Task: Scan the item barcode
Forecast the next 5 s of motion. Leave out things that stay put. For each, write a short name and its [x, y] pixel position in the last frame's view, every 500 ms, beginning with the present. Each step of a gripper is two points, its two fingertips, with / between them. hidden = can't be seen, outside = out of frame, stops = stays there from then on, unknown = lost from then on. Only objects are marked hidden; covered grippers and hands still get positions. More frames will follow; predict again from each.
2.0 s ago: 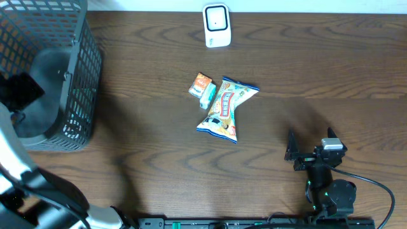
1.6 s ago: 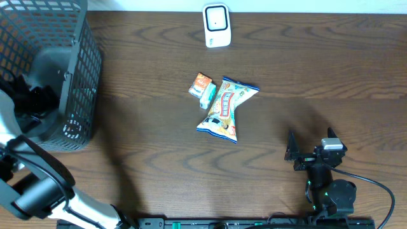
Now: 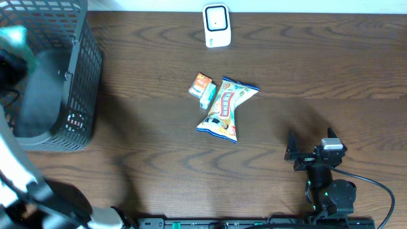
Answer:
teal wipes packet: [17, 43] [84, 6] [194, 39] [225, 62] [231, 62] stops
robot's left gripper: [20, 66]/[22, 63] [79, 6]/[80, 4] [189, 56]/[192, 55] [205, 80]/[220, 78] [176, 62]/[198, 60] [8, 76]/[33, 45] [32, 119]/[50, 89] [53, 135]/[70, 109] [67, 132]/[84, 108] [74, 129]/[84, 115] [50, 112]/[61, 97]

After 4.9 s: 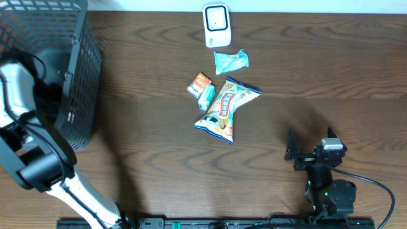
small dark green box: hidden hidden [91, 37] hidden hidden [222, 87] stops
robot's left gripper: [61, 122]/[72, 107] [11, 65]/[22, 44] [157, 46]/[175, 40] [213, 73]/[232, 77] [204, 79]/[234, 86] [138, 53]/[178, 50] [81, 75]/[124, 63] [82, 78]/[124, 66] [82, 83]/[125, 71] [82, 85]/[125, 73] [82, 88]/[125, 76]

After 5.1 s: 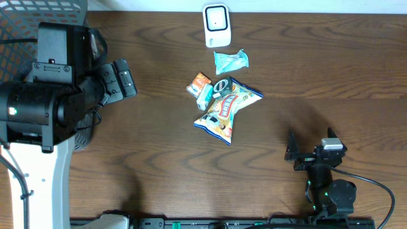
robot's left gripper: [84, 89]/[126, 78] [122, 98]/[161, 97] [159, 105]/[195, 112] [172, 105]/[207, 113] [172, 105]/[207, 112] [173, 103]/[208, 110] [174, 101]/[209, 109] [181, 92]/[215, 98] [180, 95]/[214, 99] [150, 92]/[183, 88] [126, 88]/[159, 82]

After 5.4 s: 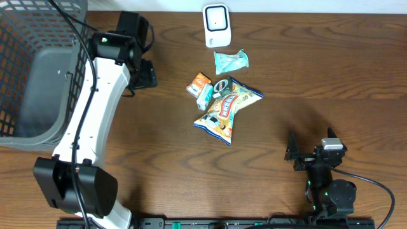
yellow snack bag: [226, 111] [226, 111] [226, 111] [226, 111] [226, 111] [226, 111] [226, 111] [229, 112] [254, 100] [286, 67] [271, 93]
small dark green box: [222, 87] [222, 87] [222, 87] [222, 87] [222, 87] [222, 87] [222, 87] [218, 90] [213, 94] stops
robot's left gripper: [107, 87]/[142, 82] [94, 99]/[128, 93] stops
robot's right gripper: [291, 131]/[326, 129] [291, 131]/[326, 129] [280, 134]/[301, 132] [292, 142]/[291, 128] [302, 107]/[319, 101] [271, 69]/[297, 79] [232, 96]/[248, 103] [228, 114]/[230, 115] [262, 100]/[262, 100] [288, 87]/[288, 87] [260, 109]/[265, 107]

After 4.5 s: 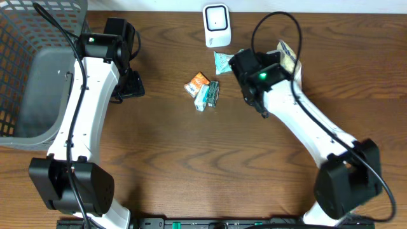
yellow snack bag: [286, 67] [271, 93] [255, 109] [259, 113] [252, 118] [244, 123] [237, 137] [233, 144] [233, 143] [233, 142] [231, 145]
robot's right gripper: [288, 87]/[288, 87] [260, 109]/[265, 107] [230, 106]/[257, 95] [273, 92]/[276, 92] [237, 133]/[239, 133] [250, 104]/[259, 102] [246, 135]/[246, 135] [239, 128]/[245, 127] [234, 127]/[239, 126] [245, 132]/[251, 131] [231, 159]/[234, 158]

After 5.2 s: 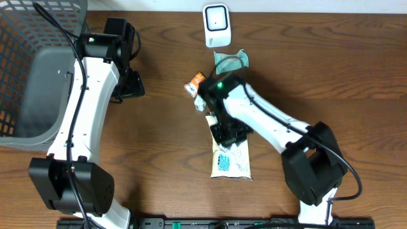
yellow snack bag: [230, 147] [230, 147] [236, 143] [242, 138] [242, 134] [255, 137] [261, 136] [258, 119] [253, 92] [229, 29] [221, 19]
robot's right gripper: [229, 148]/[235, 146] [205, 151]/[233, 138] [225, 148]/[239, 143] [234, 130]/[234, 130] [234, 125]/[234, 125] [264, 127]/[277, 132] [266, 124]/[288, 124] [258, 140]/[264, 139] [250, 89]/[250, 89] [230, 18]/[230, 18] [222, 17]/[222, 17]

